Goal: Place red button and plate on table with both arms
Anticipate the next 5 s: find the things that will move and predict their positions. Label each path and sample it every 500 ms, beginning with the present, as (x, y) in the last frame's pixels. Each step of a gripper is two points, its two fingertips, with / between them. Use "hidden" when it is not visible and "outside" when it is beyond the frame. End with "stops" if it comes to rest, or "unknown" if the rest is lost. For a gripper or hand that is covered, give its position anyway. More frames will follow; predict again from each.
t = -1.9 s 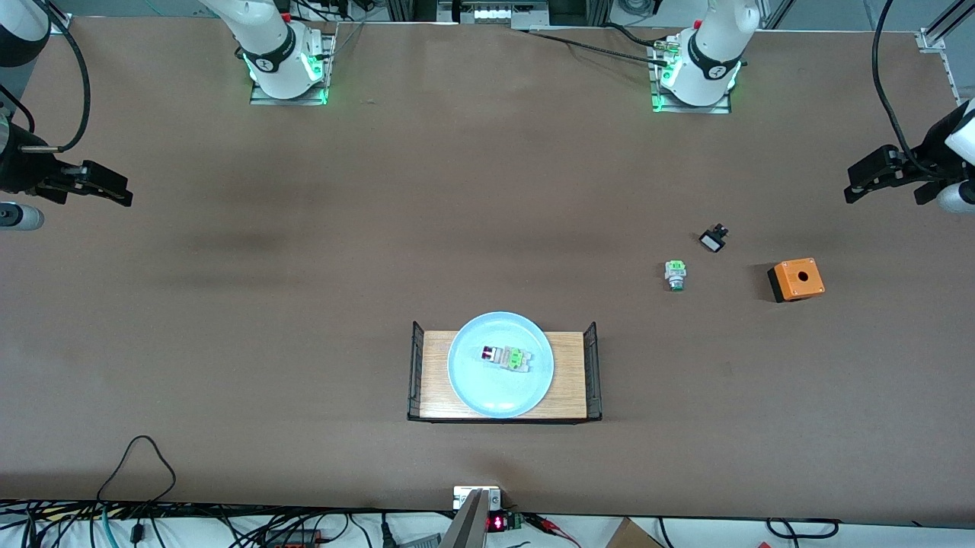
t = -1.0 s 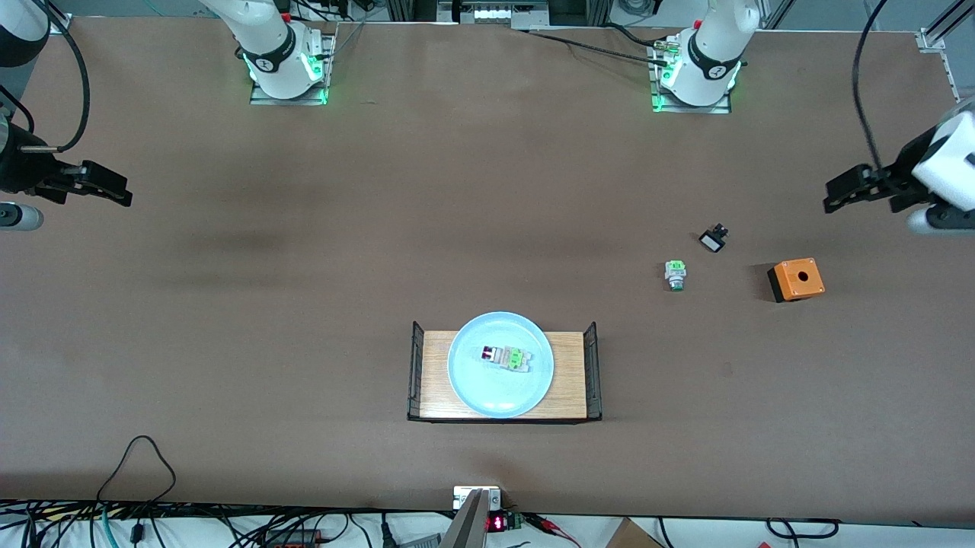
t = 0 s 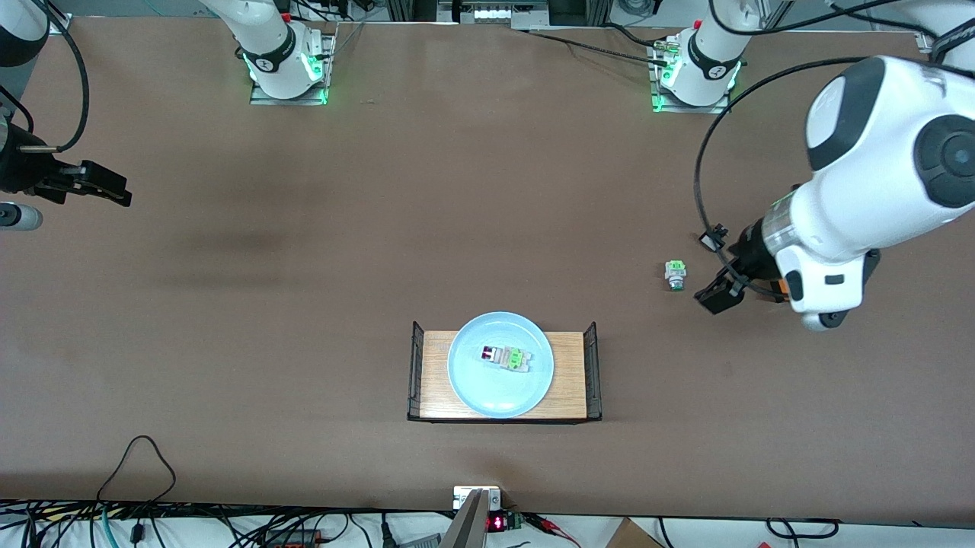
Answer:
red push button: (506, 358) (506, 358) (506, 358) (506, 358) (506, 358) (506, 358) (503, 359) (512, 363) (533, 370) (590, 379) (653, 381)
robot's left gripper: (699, 298)/(730, 255) (632, 346)/(650, 297) (574, 360)/(591, 312) (519, 367)/(537, 325) (504, 378)/(522, 338) (502, 380)/(520, 342) (505, 374)/(516, 353) (508, 375)/(517, 357) (530, 380)/(539, 361) (576, 388)/(589, 370) (658, 400)/(672, 382)

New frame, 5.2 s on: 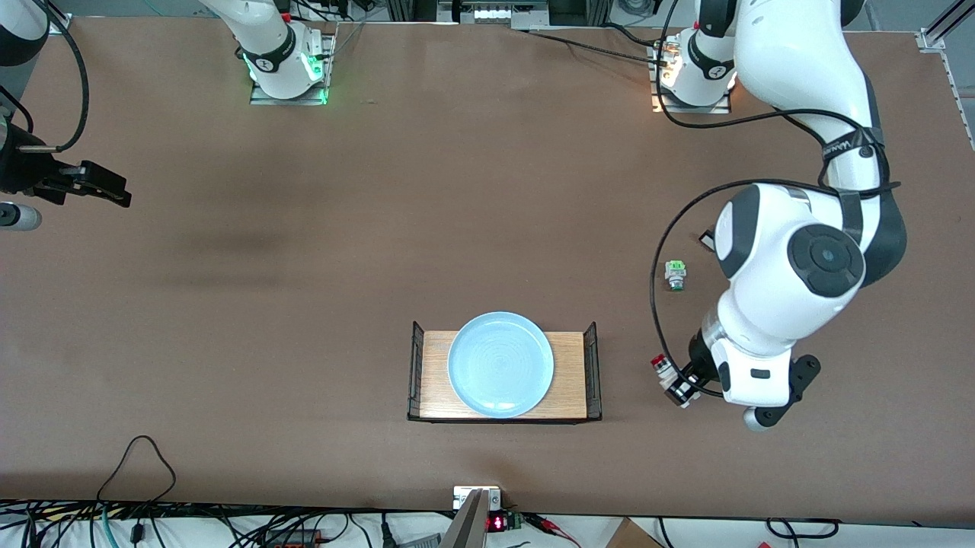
red push button: (673, 381) (711, 359) (744, 348) (746, 343) (739, 337) stops
robot's left gripper: (671, 396)/(687, 380) (710, 371)/(729, 361) (742, 357)/(761, 351) (739, 350)/(757, 348) (733, 346)/(750, 345) (730, 346)/(747, 345) (727, 351)/(759, 350) (759, 358)/(799, 357) (800, 342)/(846, 340) (840, 296)/(899, 299) (866, 257)/(929, 262)
robot's right gripper: (65, 199)/(126, 201) (67, 200)/(128, 203) (89, 202)/(148, 202) (124, 199)/(178, 203) (236, 203)/(288, 211) (315, 213)/(365, 223) (402, 242)/(444, 262) (424, 269)/(456, 297) (439, 287)/(464, 320) (440, 305)/(464, 337) (446, 319)/(465, 345)

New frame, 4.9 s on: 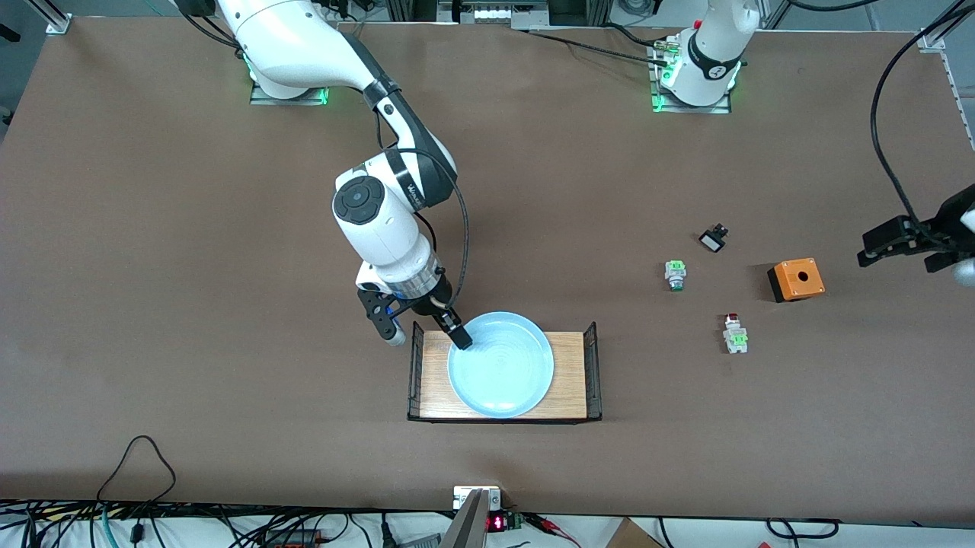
light blue plate: (500, 364) (499, 364) (491, 366) (489, 358) (441, 326) (355, 305) (297, 279) (265, 255) stops
robot's left gripper: (863, 262)/(925, 267) (875, 219)/(944, 226) (853, 208)/(922, 216) (853, 194)/(919, 198) (869, 190)/(936, 191) (867, 189)/(934, 189) (862, 189)/(929, 189) stops
robot's right gripper: (445, 317)/(465, 346) (453, 328)/(461, 340) (461, 332)/(461, 333) (458, 321)/(459, 322) (398, 287)/(399, 288) (300, 276)/(301, 277) (249, 263)/(251, 264) (214, 249)/(215, 249) stops

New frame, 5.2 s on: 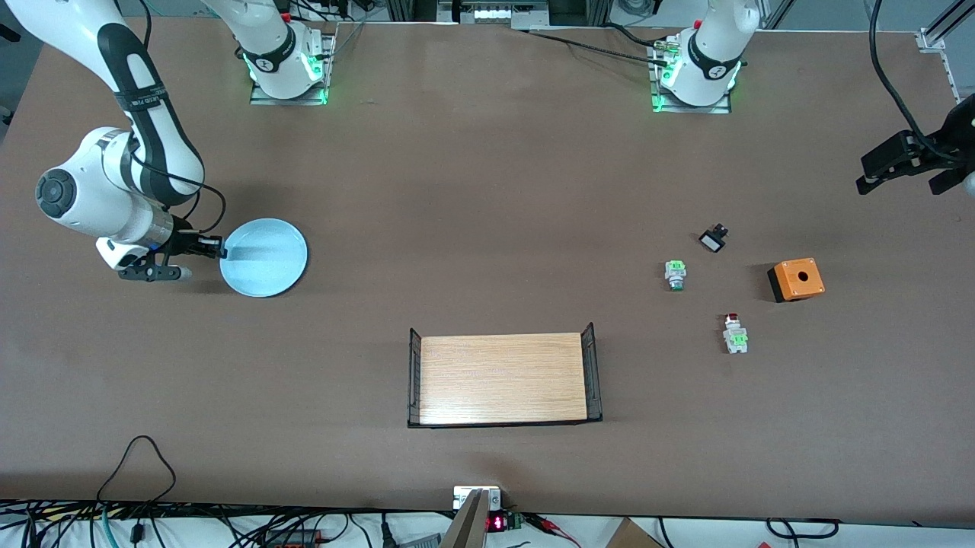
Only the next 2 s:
robot's right gripper: (212, 254)/(222, 254) (183, 253)/(219, 257) (164, 254)/(211, 259) (98, 235)/(155, 243) (54, 222)/(113, 227)

